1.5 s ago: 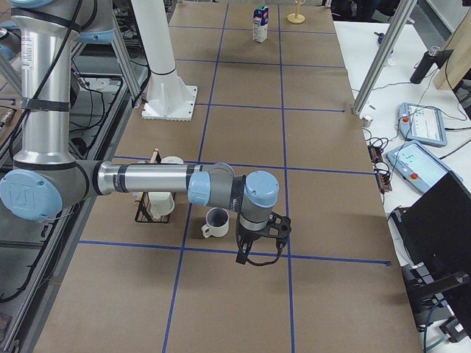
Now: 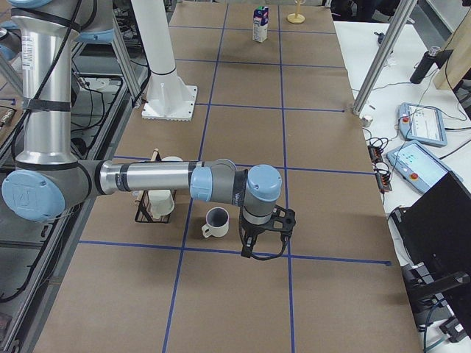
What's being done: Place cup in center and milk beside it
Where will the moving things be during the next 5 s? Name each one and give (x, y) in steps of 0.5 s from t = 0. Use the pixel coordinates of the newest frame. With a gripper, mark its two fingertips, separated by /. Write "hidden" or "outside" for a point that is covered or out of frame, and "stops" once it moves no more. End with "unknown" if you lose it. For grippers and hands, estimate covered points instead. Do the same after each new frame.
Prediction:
robot's right gripper: (253, 227)/(247, 253) (259, 220)/(254, 245) (258, 220)/(252, 246) (259, 222)/(253, 248) (254, 218)/(252, 244) (238, 211)/(241, 235) (226, 208)/(230, 231) (220, 212)/(224, 235) (217, 215)/(222, 238) (217, 223)/(221, 241) (220, 226)/(221, 227)

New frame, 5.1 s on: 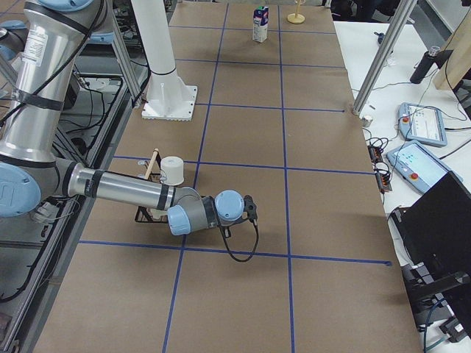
white mug with dark interior: hidden hidden (284, 119) (282, 116) (278, 110) (277, 105) stops
robot's left gripper: outside outside outside outside outside outside outside outside outside outside/(255, 2) (263, 1)/(257, 8)
robot's right gripper: (221, 222)/(221, 223) (244, 192)/(245, 193) (283, 140)/(283, 141) (285, 110)/(285, 111) (281, 107)/(282, 107) (280, 107)/(280, 108) (283, 98)/(285, 105) (292, 87)/(294, 101) (296, 89)/(297, 104) (295, 93)/(297, 108) (295, 93)/(297, 108)

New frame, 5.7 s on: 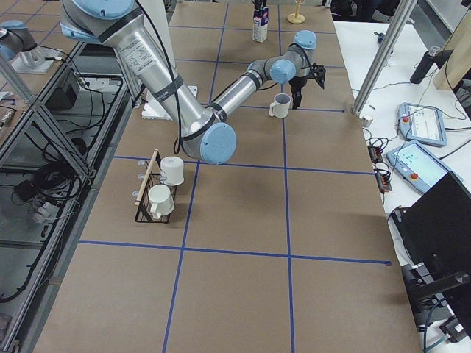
blue and white milk carton: (261, 24) (263, 24) (266, 23) (268, 23) hidden hidden hidden (284, 81) (283, 84) stops
robot's left gripper: (262, 4)/(256, 11) (260, 9)/(255, 14) (259, 11)/(256, 14) (272, 6)/(270, 10) (286, 24)/(286, 28) (291, 52)/(292, 56) (286, 64)/(286, 69) (285, 69)/(285, 73) (285, 67)/(286, 75) (294, 41)/(297, 48) (282, 8)/(283, 16)
robot's right gripper: (293, 93)/(295, 108) (292, 94)/(294, 109) (292, 94)/(294, 108) (292, 95)/(293, 110) (288, 101)/(289, 117) (288, 108)/(290, 124) (288, 112)/(291, 128) (289, 112)/(291, 128) (290, 113)/(292, 129) (292, 117)/(293, 135) (301, 148)/(304, 167)

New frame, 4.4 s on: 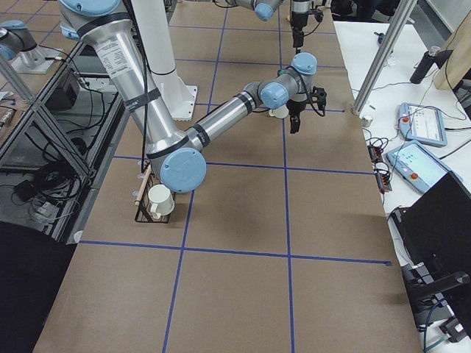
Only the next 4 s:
robot's left gripper: (294, 47)/(296, 54) (284, 13)/(285, 20) outside outside outside stops
robot's right gripper: (291, 115)/(293, 132) (299, 140)/(301, 159) (297, 186)/(302, 208) (291, 213)/(295, 237) (277, 232)/(279, 257) (274, 229)/(274, 254) stops

